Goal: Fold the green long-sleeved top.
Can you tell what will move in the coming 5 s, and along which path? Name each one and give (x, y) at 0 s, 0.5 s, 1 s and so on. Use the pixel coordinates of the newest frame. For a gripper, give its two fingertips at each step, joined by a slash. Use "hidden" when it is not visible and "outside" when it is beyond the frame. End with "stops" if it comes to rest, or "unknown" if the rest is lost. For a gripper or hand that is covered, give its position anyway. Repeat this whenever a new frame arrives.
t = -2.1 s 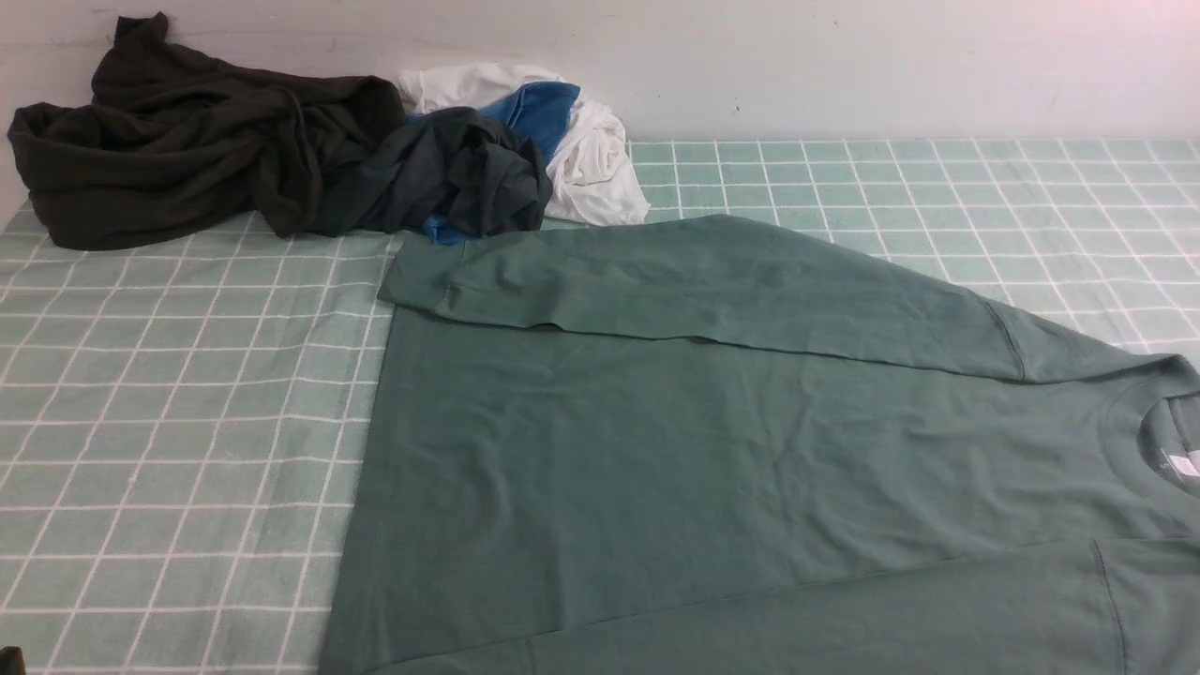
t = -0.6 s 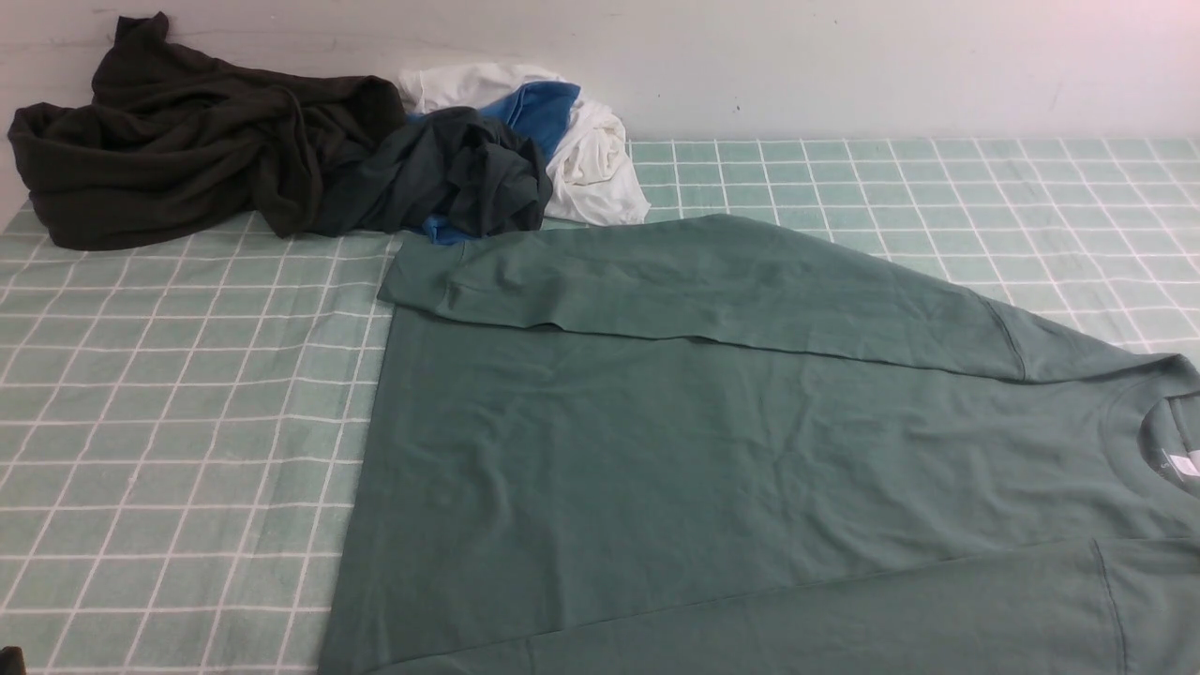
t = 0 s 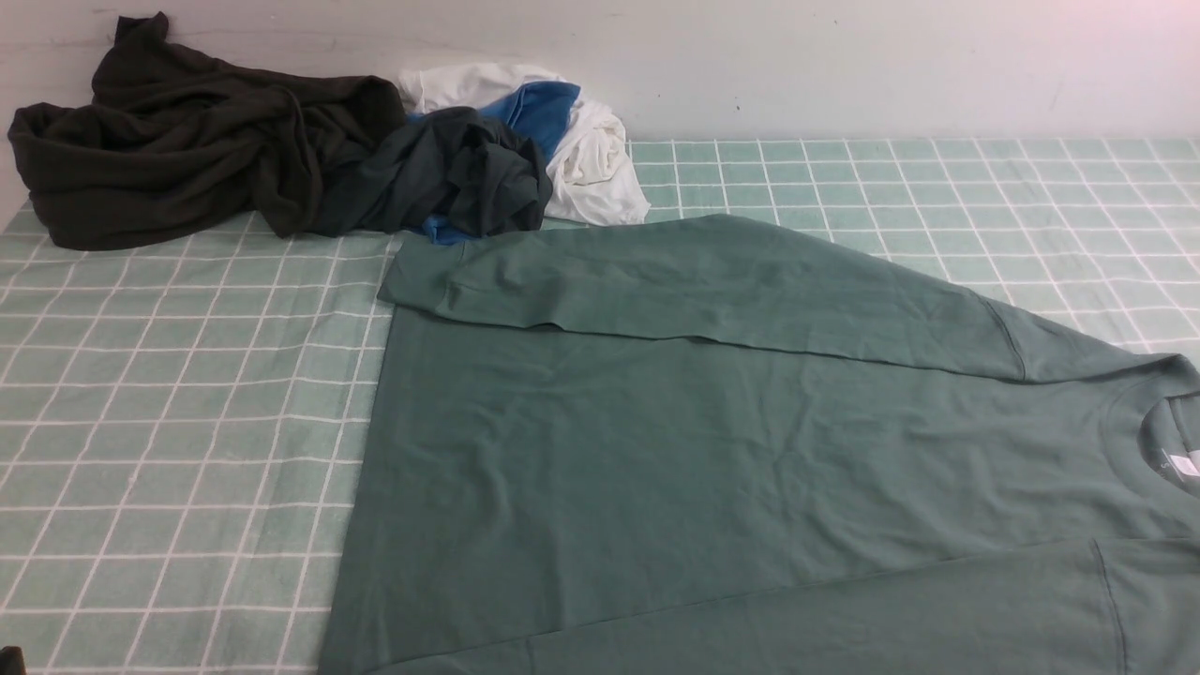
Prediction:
robot's left gripper: outside (92, 665)/(92, 665) (119, 638)/(119, 638) (76, 498)/(76, 498) (224, 612)/(229, 618) (354, 671)/outside outside (389, 582)/(389, 582) (396, 583)/(396, 583) (397, 581)/(397, 581) (441, 479)/(441, 479)
robot's right gripper: outside outside outside outside (1088, 632)/(1088, 632) outside (1070, 656)/(1070, 656) (1190, 580)/(1196, 579) (1088, 541)/(1152, 542) (1095, 562)/(1110, 561) outside

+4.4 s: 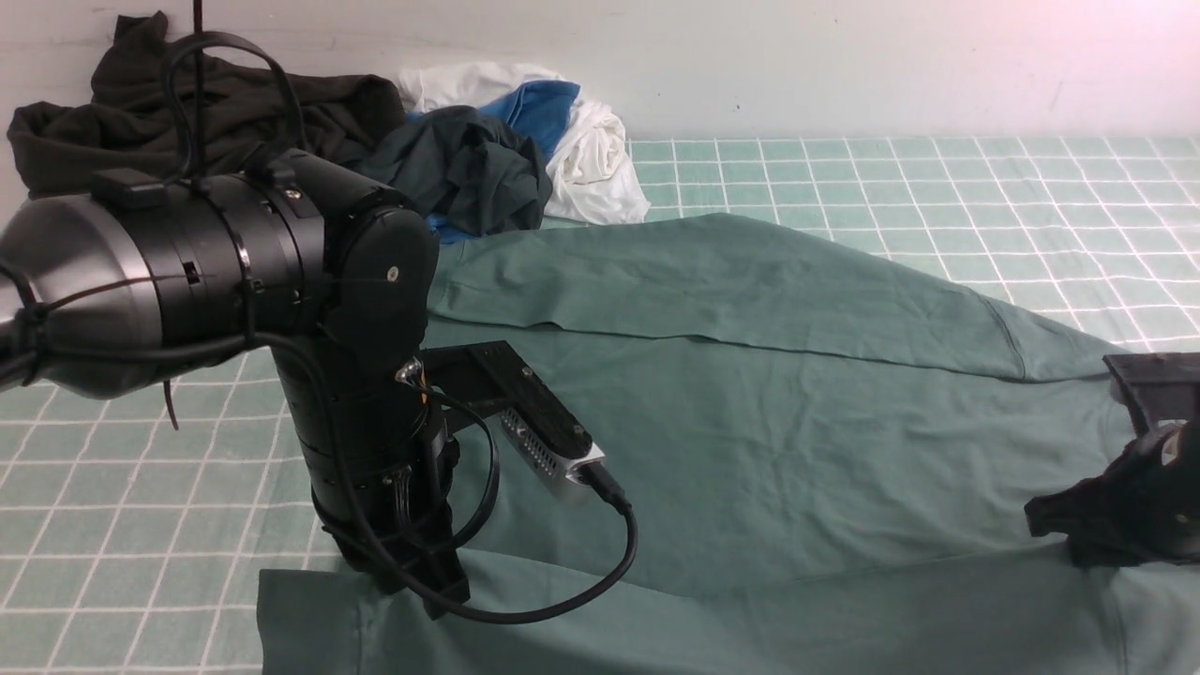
robot's left gripper: (397, 581)/(397, 581) (418, 535)/(418, 535) (521, 372)/(528, 381) (430, 240)/(493, 282) (347, 269)/(409, 279) (378, 274)/(410, 277) (394, 273)/(394, 273) (461, 167)/(461, 167) (404, 275)/(404, 275) (326, 538)/(380, 560) outside
robot's right gripper: (1083, 561)/(1118, 561) (1189, 561)/(1191, 561) outside outside (1124, 455)/(1183, 457) (1123, 452)/(1182, 453) (1124, 452)/(1182, 454) (1122, 447)/(1180, 449) (1122, 448)/(1180, 449) (1080, 500)/(1136, 495) (1060, 608)/(1104, 572)

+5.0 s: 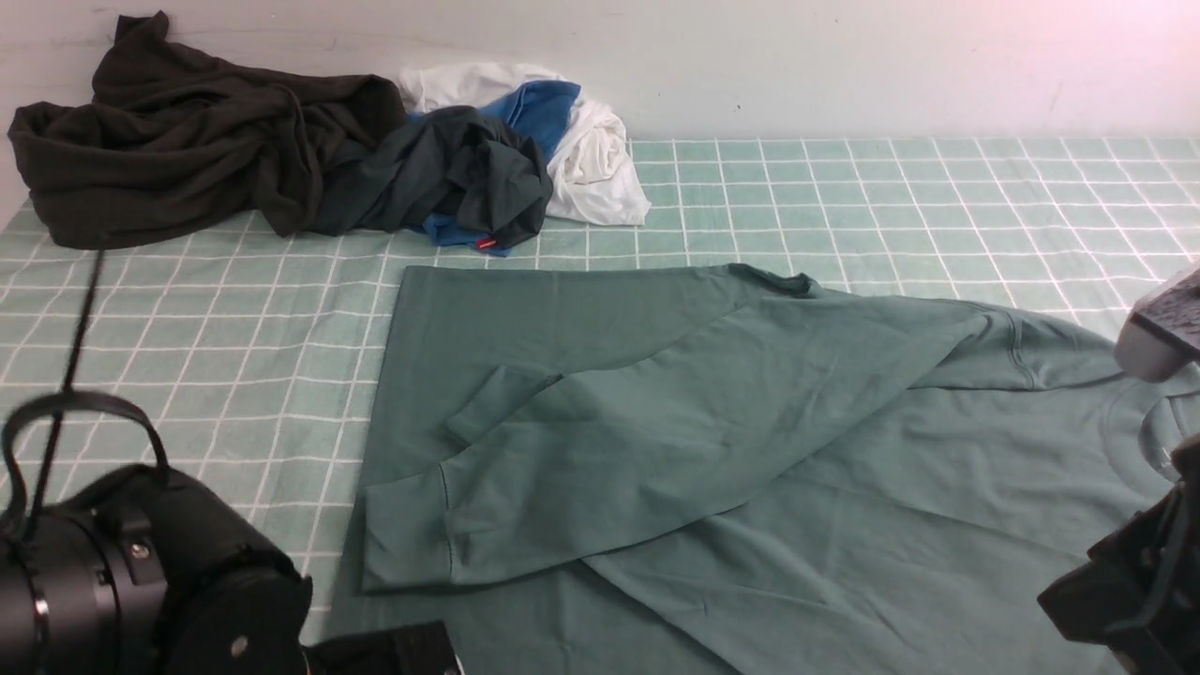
green long-sleeved top: (754, 487) (754, 487) (754, 487) (754, 487) (741, 492) (689, 510) (686, 512) (686, 512) (685, 489) (684, 442) (689, 431)
robot's left gripper: outside outside outside outside outside outside outside outside (210, 665)/(211, 667) (286, 271)/(289, 273) (316, 266)/(321, 270)
robot's right gripper: (1060, 608)/(1104, 572) (1067, 606)/(1110, 569) (1067, 606)/(1110, 569) (1068, 605)/(1111, 569) (1069, 607)/(1110, 567) outside outside outside (1037, 616)/(1036, 611) (978, 315)/(979, 313) (921, 282)/(927, 274)

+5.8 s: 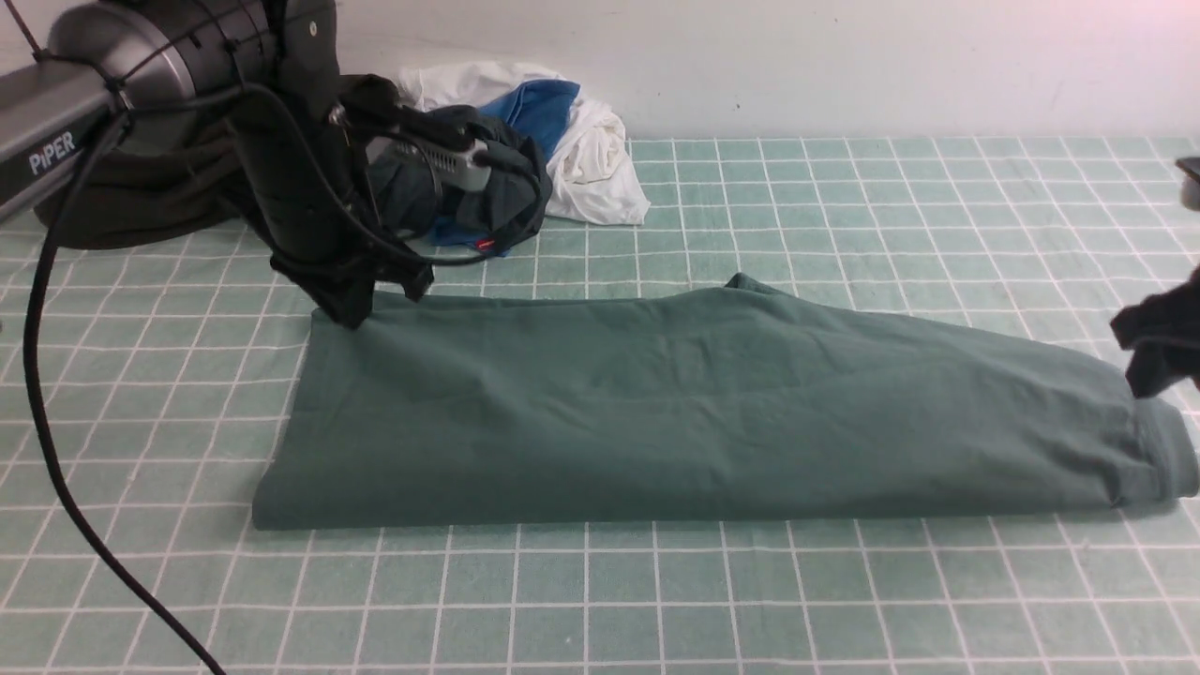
green long-sleeved top: (698, 412) (698, 412) (711, 410) (700, 393) (671, 392) (647, 408) (632, 418) stops
robot's left gripper: (344, 312)/(351, 315) (361, 469)/(361, 469) (357, 445)/(357, 445) (244, 259)/(244, 259) (71, 275)/(71, 275) outside outside stops
robot's right gripper: (1132, 380)/(1186, 376) (1107, 465)/(1179, 476) (1152, 450)/(1160, 451) (1188, 135)/(1195, 134) (553, 267)/(557, 264) (498, 285)/(564, 247) (819, 213)/(827, 207) (1139, 306)/(1139, 306) (1160, 384)/(1160, 384) (1170, 370)/(1170, 370) outside

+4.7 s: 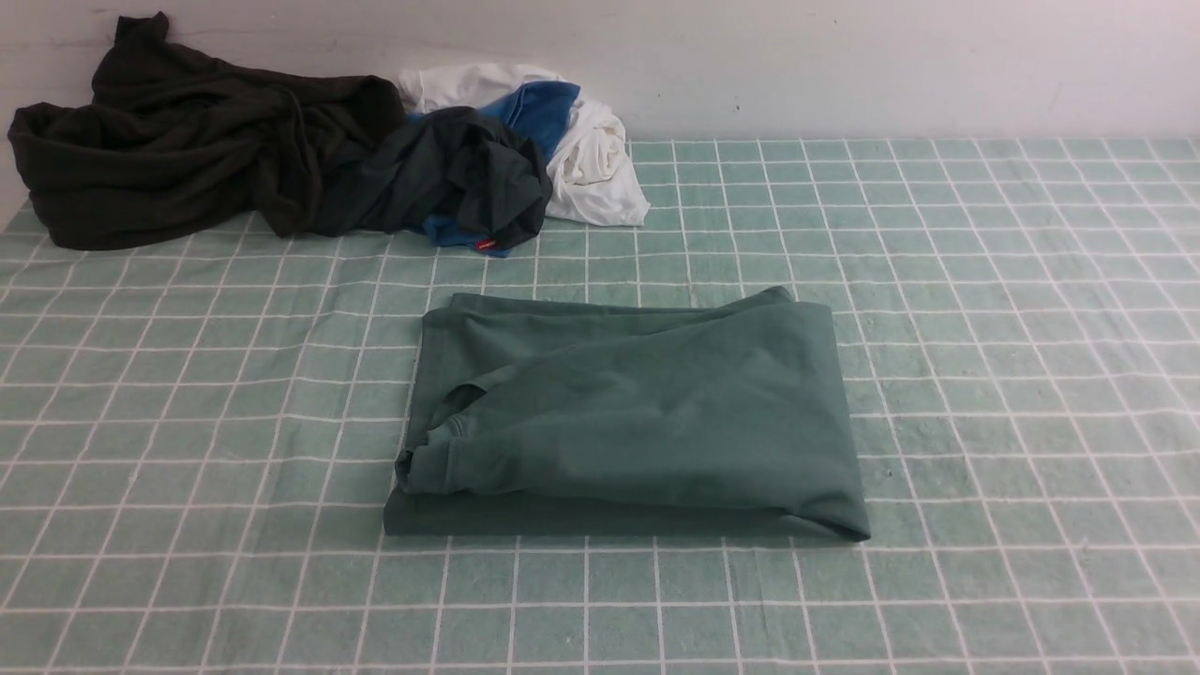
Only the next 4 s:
robot's left gripper: outside outside outside outside outside (54, 673)/(54, 673) stops

